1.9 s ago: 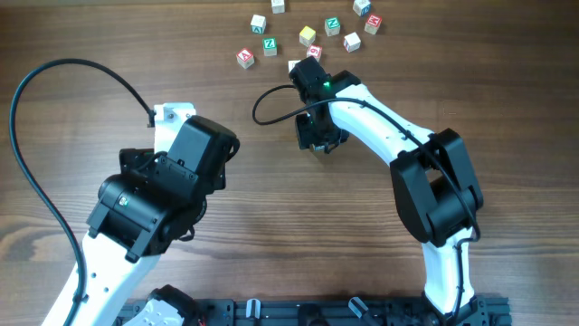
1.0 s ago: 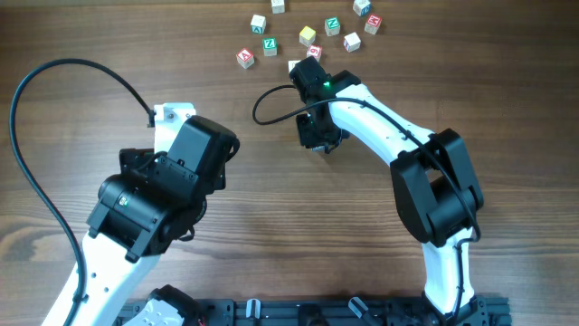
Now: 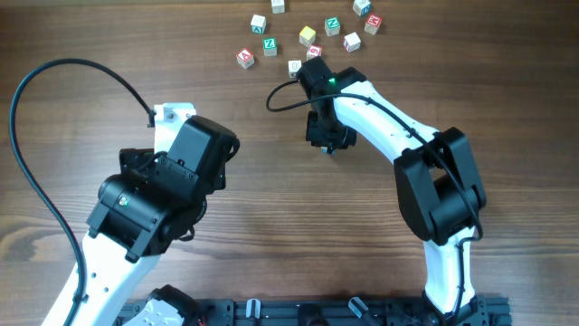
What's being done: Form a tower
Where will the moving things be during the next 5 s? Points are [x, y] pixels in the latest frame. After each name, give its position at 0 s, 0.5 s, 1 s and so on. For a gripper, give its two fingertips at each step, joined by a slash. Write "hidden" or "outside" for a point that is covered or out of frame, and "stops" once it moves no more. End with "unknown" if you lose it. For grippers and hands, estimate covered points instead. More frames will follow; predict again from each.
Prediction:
robot's right gripper: [323, 144]/[335, 145] [318, 143]/[340, 145] [323, 144]/[334, 145] [308, 143]/[348, 146] [311, 135]/[354, 133] [310, 117]/[341, 76] [312, 160]/[326, 125] [317, 152]/[329, 116] [318, 157]/[330, 122] [318, 160]/[329, 127] [320, 159]/[330, 127]

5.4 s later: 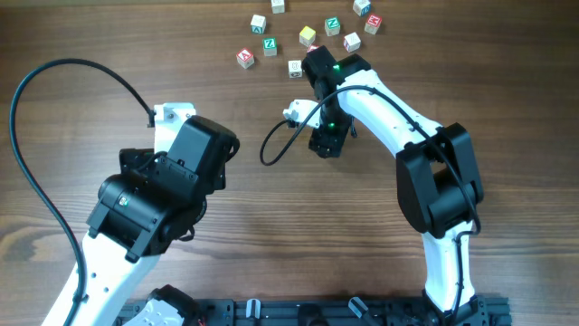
robot's right gripper: [323, 156]/[331, 131] [322, 153]/[329, 131] [324, 153]/[329, 135] [325, 152]/[329, 137] [325, 150]/[329, 137] [303, 143]/[322, 111] [315, 88]/[359, 101] [306, 126]/[346, 140] [307, 138]/[344, 148] [316, 141]/[335, 145] [320, 142]/[331, 145]

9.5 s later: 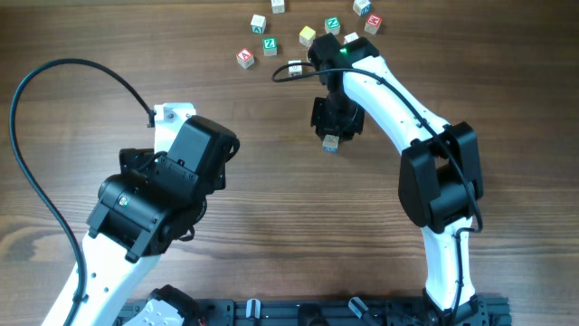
robot's right gripper: [325, 139]/[337, 141] [326, 138]/[338, 139] [325, 138]/[336, 140] [327, 139]/[339, 141] [327, 138]/[338, 140] [327, 140]/[339, 142] [322, 138]/[339, 141] [310, 138]/[351, 144] [375, 114]/[382, 118] [355, 137]/[356, 137] [345, 137]/[345, 137]

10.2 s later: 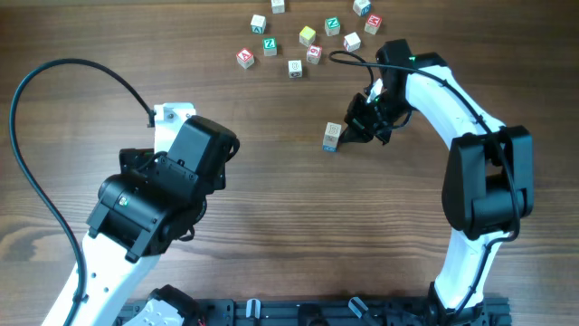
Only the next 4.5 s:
robot's right gripper: [342, 140]/[342, 140] [344, 145]/[344, 145] [349, 132]/[353, 134] [306, 111]/[347, 123] [315, 130]/[350, 141] [322, 135]/[346, 142] [314, 134]/[351, 142] [308, 123]/[350, 133] [354, 175]/[354, 175] [328, 169]/[328, 169]

